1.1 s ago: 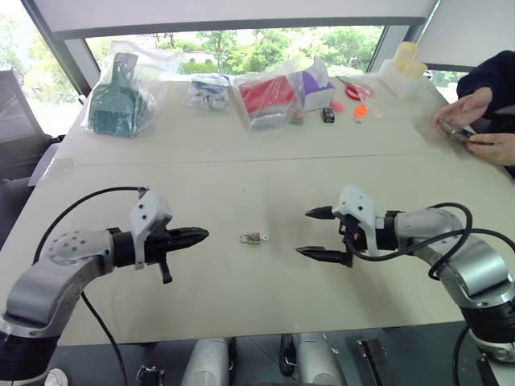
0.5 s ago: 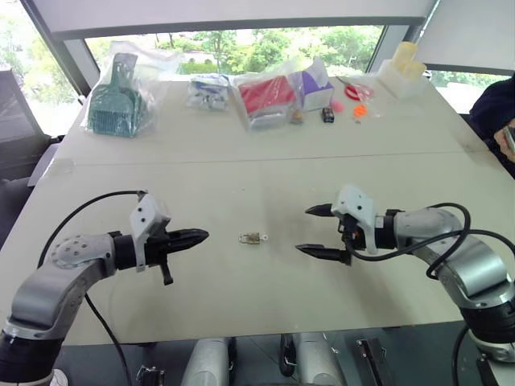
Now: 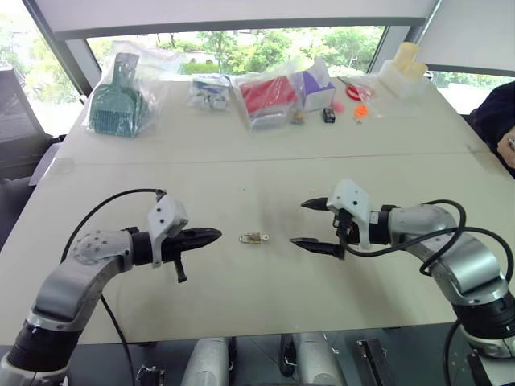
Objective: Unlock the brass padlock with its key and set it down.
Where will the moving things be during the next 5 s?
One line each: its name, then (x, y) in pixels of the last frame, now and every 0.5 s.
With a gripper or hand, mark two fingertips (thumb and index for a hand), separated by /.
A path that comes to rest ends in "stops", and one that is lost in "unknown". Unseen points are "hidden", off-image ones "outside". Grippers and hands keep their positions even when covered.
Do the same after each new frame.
brass padlock: (250, 239) (250, 239) (250, 239) (244, 234) (232, 203) (234, 196) (235, 192) stops
small silver key: (264, 237) (264, 237) (263, 238) (257, 235) (245, 202) (248, 195) (249, 191) (249, 192) (247, 191) (249, 191) hidden
smartphone: (513, 142) hidden (508, 131) (501, 131) (502, 132) (503, 132) (503, 132) (501, 132) stops
left gripper: (221, 232)/(221, 235) (244, 225)/(248, 261) (255, 222)/(257, 251) (250, 229)/(250, 241) (237, 198)/(238, 209) (240, 191)/(242, 202) (241, 187)/(243, 199) (242, 187)/(243, 199) (239, 188)/(242, 199) (241, 187)/(242, 198) (235, 177)/(240, 195)
right gripper: (300, 205)/(290, 240) (302, 205)/(289, 240) (306, 205)/(291, 240) (300, 194)/(286, 230) (273, 167)/(264, 205) (253, 176)/(250, 199) (247, 189)/(247, 192) (247, 188)/(248, 196) (246, 176)/(251, 208) (236, 179)/(241, 199) (235, 185)/(239, 194)
hand on the right: (509, 140)/(499, 146) (512, 138)/(506, 156) (509, 143)/(500, 133) (509, 148)/(492, 134) (510, 150)/(494, 138) (510, 149)/(495, 138) (510, 150)/(494, 138) (510, 151)/(493, 141) (507, 146)/(488, 132) stops

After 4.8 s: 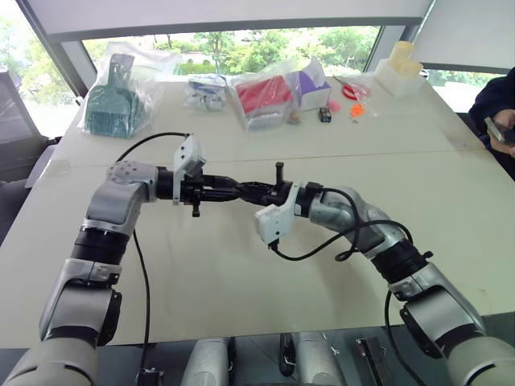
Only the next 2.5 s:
brass padlock: (234, 191) (234, 189) (234, 189) (236, 189) (244, 189) (257, 189)
left gripper: (239, 184)/(241, 195) (229, 167)/(239, 195) (228, 179)/(228, 181) (228, 193)/(228, 195) (215, 196)/(215, 198) (208, 203)/(208, 205)
right gripper: (236, 186)/(239, 195) (235, 184)/(238, 193) (236, 183)/(238, 192) (237, 184)/(240, 192) (246, 186)/(247, 193) (257, 187)/(257, 193)

